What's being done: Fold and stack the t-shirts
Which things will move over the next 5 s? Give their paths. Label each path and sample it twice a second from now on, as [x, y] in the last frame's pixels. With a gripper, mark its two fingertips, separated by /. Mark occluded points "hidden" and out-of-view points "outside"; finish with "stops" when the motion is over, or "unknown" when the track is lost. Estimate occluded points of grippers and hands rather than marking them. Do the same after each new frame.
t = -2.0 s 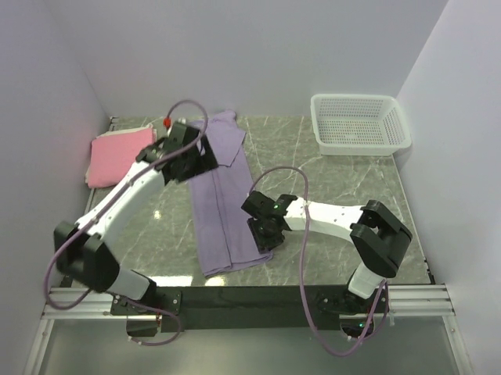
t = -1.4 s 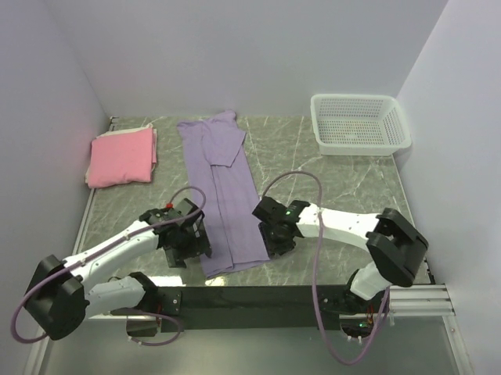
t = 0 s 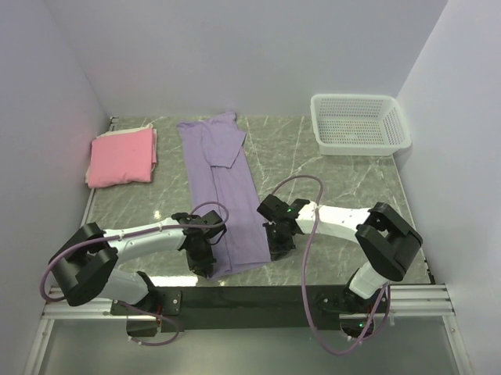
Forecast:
purple t-shirt: [223, 195] [225, 198] [222, 188] [221, 177] [221, 174] [221, 173] [221, 173] [221, 173] [220, 172] [216, 168] [214, 167]
robot's left gripper: [207, 276]/[209, 276] [204, 276]/[204, 276] [203, 255]/[203, 255] [189, 211]/[189, 211] [190, 199]/[190, 199] [189, 193]/[189, 193] [178, 196]/[195, 188] [194, 206]/[198, 204] [200, 198]/[201, 198] [195, 185]/[199, 184] [186, 184]/[202, 176]
robot's right gripper: [273, 258]/[273, 258] [276, 257]/[276, 257] [271, 242]/[271, 242] [256, 195]/[256, 195] [258, 192]/[258, 192] [256, 187]/[256, 187] [252, 184]/[260, 184] [234, 186]/[238, 186] [231, 189]/[234, 189] [243, 166]/[247, 166] [247, 177]/[252, 177]

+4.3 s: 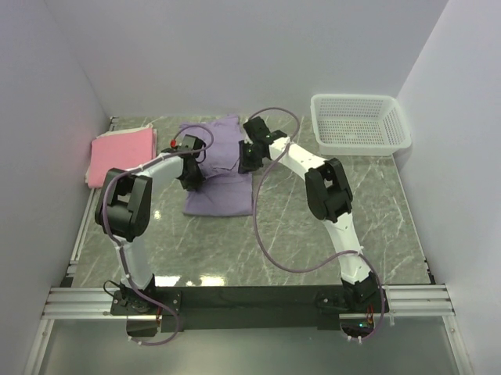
purple t-shirt: [217, 168] [215, 167] [215, 171] [226, 193] [228, 215] stops
robot's left gripper: [196, 190]/[198, 189] [191, 175]/[204, 170] [186, 192]/[197, 186] [203, 220]/[211, 217] [200, 271]/[211, 265] [206, 255]/[213, 251] [204, 267]/[209, 263] stops
robot's right gripper: [239, 172]/[242, 172] [248, 171]/[253, 171] [224, 192]/[229, 191] [242, 221]/[248, 220] [267, 258]/[273, 256] [238, 226]/[245, 221] [231, 235]/[239, 225] [234, 232]/[241, 223] [238, 215]/[247, 208] [237, 237]/[245, 226] [239, 223]/[248, 212]

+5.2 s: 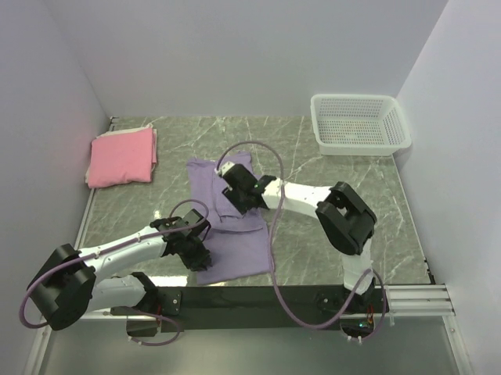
robot's left gripper: [206, 268]/[210, 265] [205, 268]/[210, 265] [204, 268]/[209, 265] [204, 268]/[209, 265] [204, 269]/[208, 266] [202, 270]/[207, 267] [202, 270]/[206, 267] [201, 271]/[206, 268] [195, 263]/[209, 254] [185, 271]/[204, 260] [189, 278]/[203, 271]
robot's right gripper: [242, 206]/[251, 197] [251, 209]/[261, 202] [251, 231]/[256, 223] [251, 234]/[255, 228] [251, 236]/[255, 228] [252, 232]/[255, 225] [255, 222]/[256, 221] [265, 213]/[266, 211] [262, 214]/[266, 210] [266, 243]/[277, 241] [263, 269]/[276, 268]

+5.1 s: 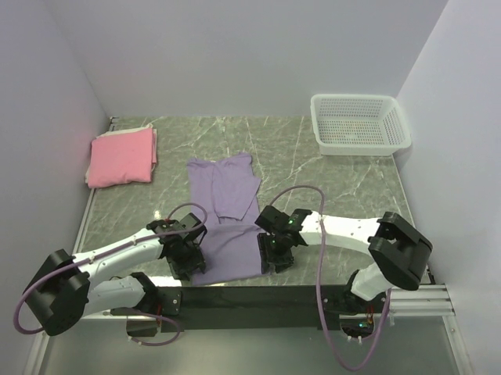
purple t-shirt: [229, 219] [229, 219] [227, 221] [232, 226] [236, 222] [233, 208] [232, 205] stops
robot's left gripper: [189, 279]/[203, 272] [190, 282]/[205, 275] [203, 285]/[203, 285] [206, 279]/[206, 279] [211, 267]/[211, 267] [199, 218]/[199, 218] [196, 201]/[196, 201] [199, 196]/[199, 196] [187, 191]/[199, 184] [204, 188]/[207, 187] [197, 185]/[204, 180]
robot's right gripper: [263, 272]/[275, 271] [264, 276]/[270, 275] [267, 274]/[267, 274] [280, 266]/[280, 266] [286, 259]/[286, 259] [270, 210]/[270, 210] [263, 191]/[263, 191] [263, 186]/[263, 186] [261, 177]/[267, 177] [247, 181]/[252, 180] [246, 171]/[251, 171]

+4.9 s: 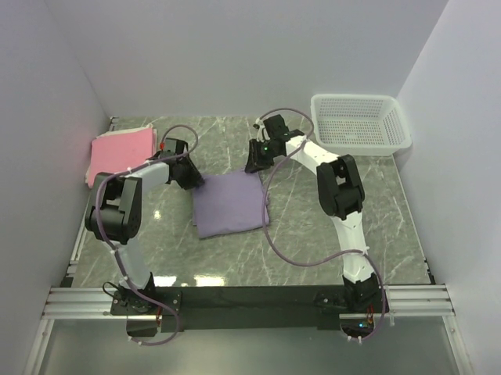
robot's left gripper: [198, 185]/[203, 181] [188, 186]/[202, 178] [196, 182]/[202, 179] [187, 186]/[200, 179] [210, 226]/[212, 225] [199, 219]/[207, 213] [160, 203]/[181, 189] [142, 206]/[165, 191] [132, 214]/[153, 197] [139, 215]/[159, 198] [171, 215]/[185, 196]
robot's right gripper: [245, 172]/[249, 172] [251, 168]/[257, 168] [255, 177]/[258, 177] [249, 183]/[253, 183] [241, 222]/[243, 222] [252, 210]/[255, 211] [258, 199]/[262, 201] [205, 214]/[215, 206] [194, 239]/[204, 227] [205, 229]/[205, 229] [206, 210]/[206, 210]

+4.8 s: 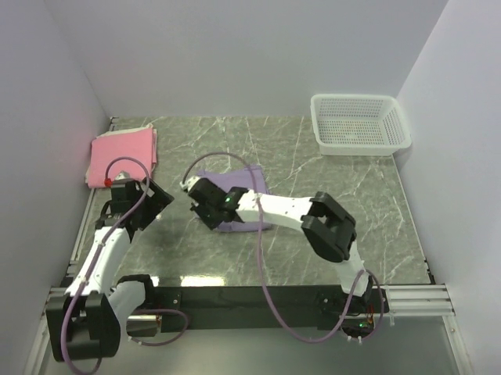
purple t-shirt: [233, 199] [233, 199] [233, 199] [208, 185] [177, 169] [153, 156] [142, 153] [137, 154] [133, 154] stops
robot's left gripper: [155, 215]/[172, 198] [185, 214]/[198, 195] [205, 206]/[212, 197] [192, 180]/[192, 180] [147, 146]/[148, 146] [130, 129]/[130, 129] [110, 139]/[111, 139] [98, 149]/[98, 149] [92, 146]/[92, 146] [80, 149]/[99, 139] [127, 137]/[151, 125]
robot's right gripper: [209, 221]/[209, 221] [207, 217]/[207, 217] [205, 221]/[205, 221] [207, 224]/[220, 215] [240, 231]/[253, 221] [248, 234]/[262, 224] [251, 233]/[264, 223] [253, 235]/[266, 224] [252, 234]/[265, 224] [254, 231]/[267, 222] [299, 184]/[317, 186]

